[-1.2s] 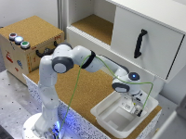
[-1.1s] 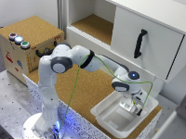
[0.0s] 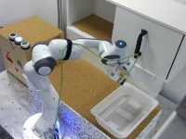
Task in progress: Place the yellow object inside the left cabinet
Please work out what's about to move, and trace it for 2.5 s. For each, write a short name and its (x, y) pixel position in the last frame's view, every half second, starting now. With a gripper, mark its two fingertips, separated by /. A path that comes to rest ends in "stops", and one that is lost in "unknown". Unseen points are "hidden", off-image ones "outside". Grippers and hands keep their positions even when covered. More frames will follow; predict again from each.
small yellow block: (122, 74) (111, 65) (99, 57) (86, 48) (88, 40) (91, 32)
gripper: (126, 74)/(122, 71) (113, 65)/(109, 63) (100, 58)/(97, 56) (87, 46)/(85, 45) (87, 34)/(84, 32) (94, 31)/(91, 30)

